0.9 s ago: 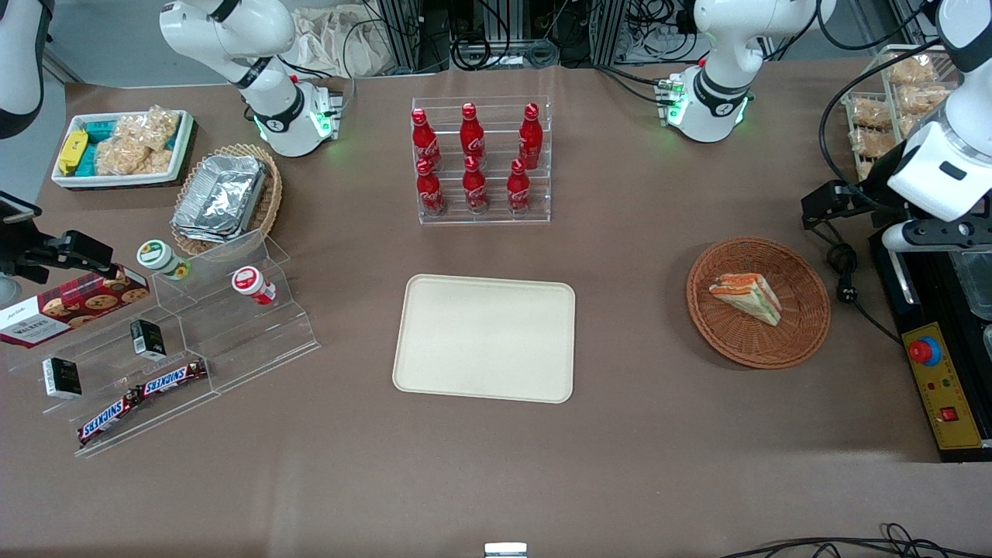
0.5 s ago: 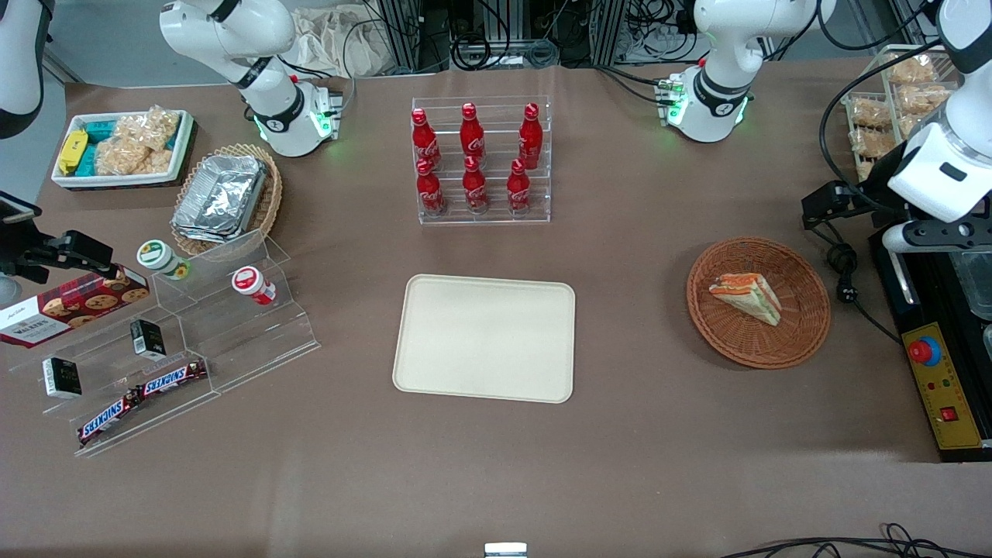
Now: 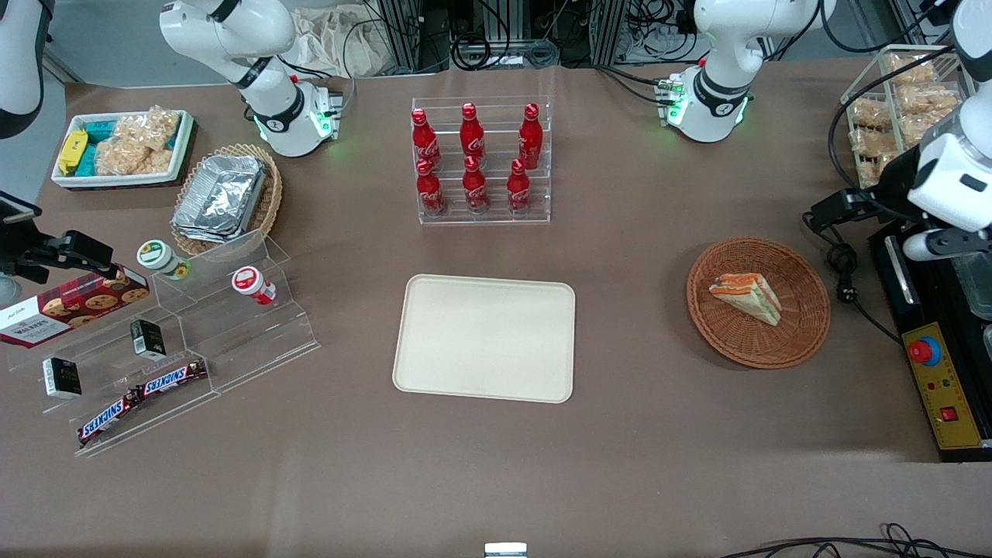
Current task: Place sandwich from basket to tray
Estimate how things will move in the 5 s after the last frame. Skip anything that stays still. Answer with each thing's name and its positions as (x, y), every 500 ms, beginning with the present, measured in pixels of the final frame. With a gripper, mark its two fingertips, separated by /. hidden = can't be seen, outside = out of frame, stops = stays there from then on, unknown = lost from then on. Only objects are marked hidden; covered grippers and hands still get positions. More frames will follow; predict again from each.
triangular sandwich: (747, 296) (747, 296) (747, 296) (747, 296) (747, 296) (747, 296) (747, 296) (747, 296) (750, 295) (763, 286) (758, 277)
gripper: (818, 237)/(876, 227) (803, 246)/(851, 223) (784, 264)/(822, 236) (773, 276)/(803, 246) (764, 293)/(788, 260) (754, 303)/(774, 269) (744, 306)/(761, 274) (742, 309)/(755, 282) (746, 305)/(751, 293) (761, 288)/(766, 281) (763, 276)/(771, 270)

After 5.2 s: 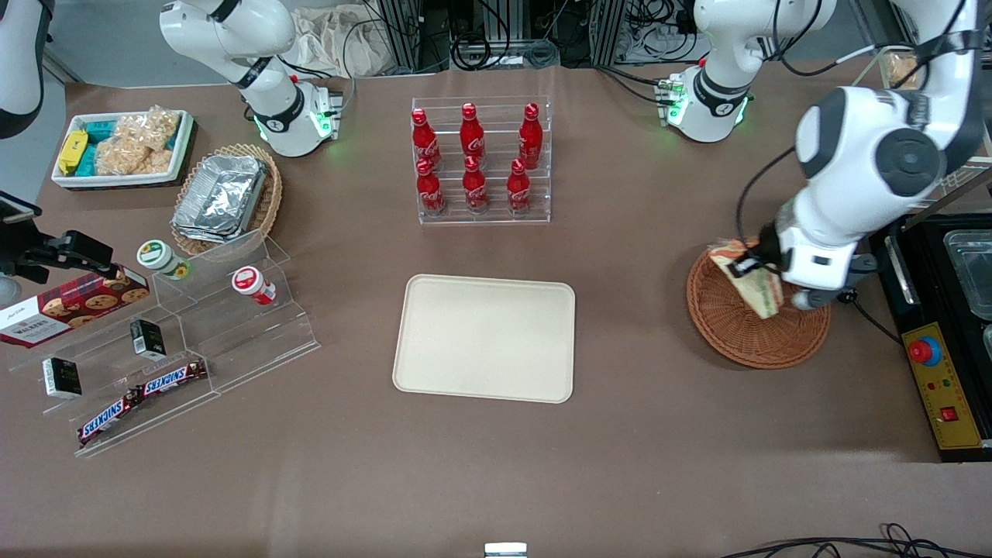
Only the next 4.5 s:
triangular sandwich: (747, 277) (668, 276) (612, 290) (573, 312) (557, 331) (551, 335) stops
gripper: (739, 275)/(747, 270) (658, 269)/(668, 265) (598, 278)/(608, 276) (562, 296)/(571, 296) (548, 324)/(557, 324) (539, 327)/(558, 328) (530, 341)/(573, 342) (573, 345)/(621, 337) (635, 327)/(686, 317) (724, 271)/(780, 262)

